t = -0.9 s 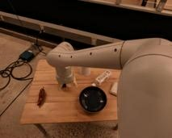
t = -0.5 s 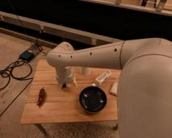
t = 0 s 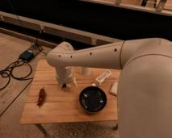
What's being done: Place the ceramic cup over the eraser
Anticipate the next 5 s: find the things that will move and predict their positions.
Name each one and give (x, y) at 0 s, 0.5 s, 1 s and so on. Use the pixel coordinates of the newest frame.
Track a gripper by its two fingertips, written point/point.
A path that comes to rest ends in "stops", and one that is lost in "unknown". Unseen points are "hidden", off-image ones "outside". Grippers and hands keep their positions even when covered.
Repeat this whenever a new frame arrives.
white ceramic cup: (85, 68) (85, 68) (85, 68) (85, 68) (85, 68) (85, 68) (85, 68) (86, 68) (86, 68) (83, 67) (78, 66)
robot's right gripper: (60, 91)/(77, 89) (60, 91)/(77, 89) (60, 91)/(77, 89) (66, 86)/(82, 83) (75, 76)/(89, 73) (76, 71)/(89, 69) (79, 67)/(91, 65) (79, 67)/(91, 65) (83, 67)/(88, 66) (83, 65)/(84, 65) (79, 64)/(80, 64)

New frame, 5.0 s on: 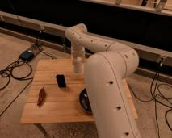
white ceramic cup: (78, 66) (69, 65) (62, 69) (59, 73) (61, 77) (61, 81) (62, 83) (64, 83) (64, 83) (64, 82) (63, 81)
robot's right gripper: (79, 64)/(80, 64) (68, 62)/(70, 61) (60, 66)/(61, 66) (58, 70)/(59, 69) (60, 74)/(61, 73) (60, 78)/(61, 77) (59, 81)/(64, 78) (56, 83)/(70, 76) stops

